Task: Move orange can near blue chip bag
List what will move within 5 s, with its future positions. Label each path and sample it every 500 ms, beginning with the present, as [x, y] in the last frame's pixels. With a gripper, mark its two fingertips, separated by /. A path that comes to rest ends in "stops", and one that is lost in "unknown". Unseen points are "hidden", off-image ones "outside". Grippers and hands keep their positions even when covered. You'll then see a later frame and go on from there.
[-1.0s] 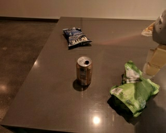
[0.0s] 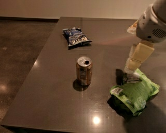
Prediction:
orange can: [84, 71] [84, 71] [84, 71] [84, 71] [84, 71] [84, 71] [85, 65] [85, 57] [85, 46] [84, 43] [84, 41]
robot gripper: [127, 71]/[128, 31] [109, 74]/[111, 36] [97, 80]/[100, 42] [89, 84]/[92, 47] [83, 86]/[87, 49] [80, 79]/[84, 56] [80, 70]/[84, 54] [80, 60]/[84, 46] [80, 49]/[84, 36] [79, 45]/[83, 33] [78, 42]/[82, 31]

